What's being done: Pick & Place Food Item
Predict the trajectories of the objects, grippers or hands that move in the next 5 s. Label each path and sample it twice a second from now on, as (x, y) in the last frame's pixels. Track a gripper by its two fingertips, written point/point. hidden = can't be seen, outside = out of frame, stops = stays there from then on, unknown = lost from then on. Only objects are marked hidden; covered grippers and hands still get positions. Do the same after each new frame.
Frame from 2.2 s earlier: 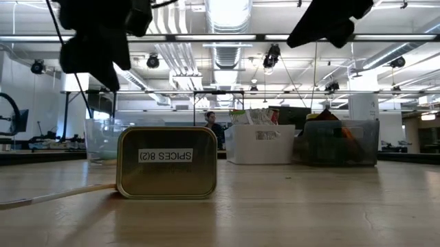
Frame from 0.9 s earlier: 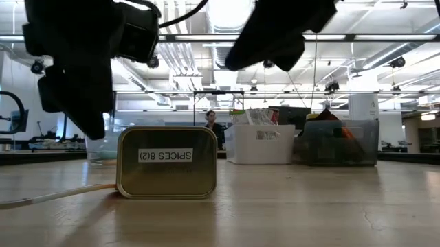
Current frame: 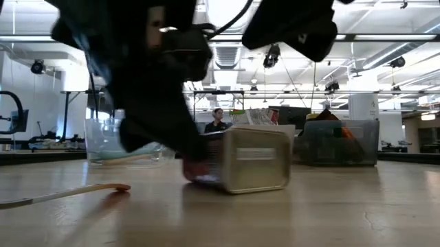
red spice tin: (236, 160) (262, 160) (262, 160) (262, 160) (262, 160) (258, 160) (253, 161) (249, 161) (245, 161) (245, 161) (250, 159)
robot's left gripper: (202, 156)/(202, 155) (219, 123)/(219, 123) (172, 114)/(172, 113) (150, 114)/(150, 114) (140, 110)/(140, 110) (143, 106)/(143, 106) (142, 107)/(142, 107) stops
robot's right gripper: (245, 46)/(245, 47) (265, 81)/(266, 83) (229, 58)/(246, 85) (242, 84)/(269, 107) (237, 99)/(267, 119) (233, 125)/(265, 141) (216, 122)/(250, 135) (221, 125)/(248, 136) (211, 114)/(244, 135) (197, 127)/(245, 147) (206, 161)/(245, 165)

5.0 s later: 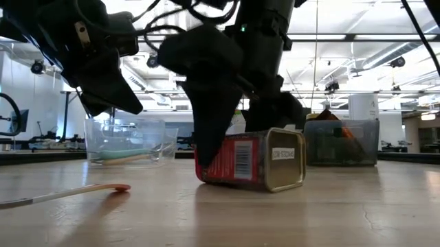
red spice tin: (250, 159) (229, 115) (232, 36) (240, 10) hidden hidden hidden hidden hidden hidden hidden
robot's left gripper: (140, 110)/(140, 110) (150, 106)/(150, 106) (179, 62)/(181, 52) (195, 13)/outside (203, 1)/outside outside outside outside outside outside outside
robot's right gripper: (206, 161)/(245, 165) (194, 117)/(225, 123) (207, 22)/(235, 31) outside/(244, 6) outside outside outside outside outside outside outside

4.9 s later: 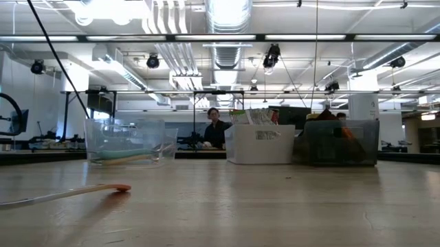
red spice tin: hidden hidden hidden hidden hidden hidden hidden hidden (162, 4) (180, 21) (187, 17)
robot's left gripper: outside outside outside outside outside outside outside outside (159, 17)/(157, 5) (172, 35)/(176, 31) (178, 30)/(182, 23)
robot's right gripper: outside outside outside outside outside outside outside outside outside/(209, 6) outside/(204, 12) outside/(206, 28)

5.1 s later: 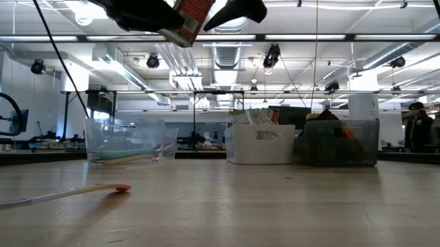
red spice tin: (188, 15) (192, 19) (214, 29) (262, 51) (310, 73) (343, 95) (352, 115) (356, 128) (354, 127) (351, 125) (356, 134)
dark gray plastic bin: (335, 143) (335, 143) (335, 143) (335, 143) (335, 143) (336, 143) (339, 143) (344, 143) (346, 143) (348, 143) (354, 143)
dark jar with yellow lid: (317, 132) (317, 132) (317, 132) (317, 132) (317, 132) (317, 132) (318, 132) (322, 132) (324, 132) (325, 132) (329, 132)
robot's left gripper: (178, 30)/(182, 22) (176, 30)/(182, 24) (175, 23)/(185, 10) (158, 9)/outside (141, 5)/outside (140, 8)/outside stops
robot's right gripper: outside/(206, 28) outside/(197, 19) (205, 17)/(220, 32) (267, 24)/(283, 29) (317, 54)/(335, 55) (326, 94)/(345, 95) (334, 109)/(353, 109) (339, 125)/(358, 122) (333, 119)/(350, 117) (334, 120)/(351, 117) (341, 127)/(360, 124)

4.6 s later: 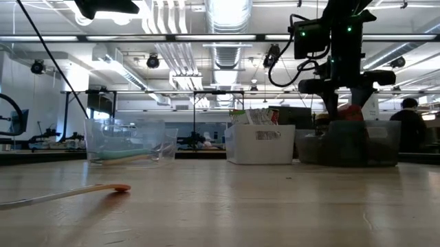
red spice tin: (351, 125) (357, 136) (359, 140) stops
robot's left gripper: (140, 9)/outside (140, 10)/outside (140, 10)/outside (139, 11)/outside (139, 11)/outside (138, 12)/outside (129, 32)/(127, 14) (117, 76)/(69, 66) (122, 142)/(56, 155) (133, 132)/(49, 156) (119, 181)/(19, 216)
robot's right gripper: (335, 121)/(352, 118) (339, 128)/(362, 123) (337, 129)/(366, 123) (334, 116)/(360, 110) (335, 104)/(341, 103) (341, 112)/(345, 112) (297, 94)/(301, 97) (287, 67)/(289, 71) (282, 75)/(284, 78) (287, 93)/(288, 95) (284, 85)/(285, 87)

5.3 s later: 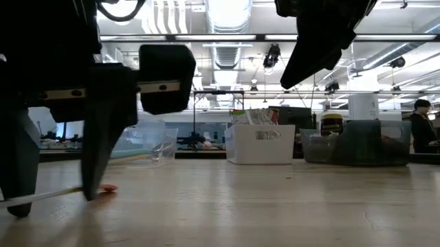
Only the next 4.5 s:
orange-handled metal spoon: (37, 198) (113, 101) (164, 34) (142, 95) (138, 125) (137, 132) (140, 142) (137, 154) stops
robot's left gripper: (83, 199)/(15, 216) (76, 176)/(74, 177) (150, 42)/(150, 42) (136, 96)/(136, 96) (134, 127)/(134, 127) (132, 133)/(132, 133) (133, 143)/(133, 143) (130, 144)/(137, 142) (149, 120)/(162, 112) (159, 76)/(169, 63)
robot's right gripper: (284, 85)/(285, 87) (286, 84)/(286, 87) (290, 82)/(290, 85) (282, 69)/(282, 73) (282, 69)/(281, 72) (283, 71)/(281, 73) (283, 71)/(281, 73) (283, 71)/(281, 73) (280, 69)/(277, 70) (270, 61)/(268, 63)

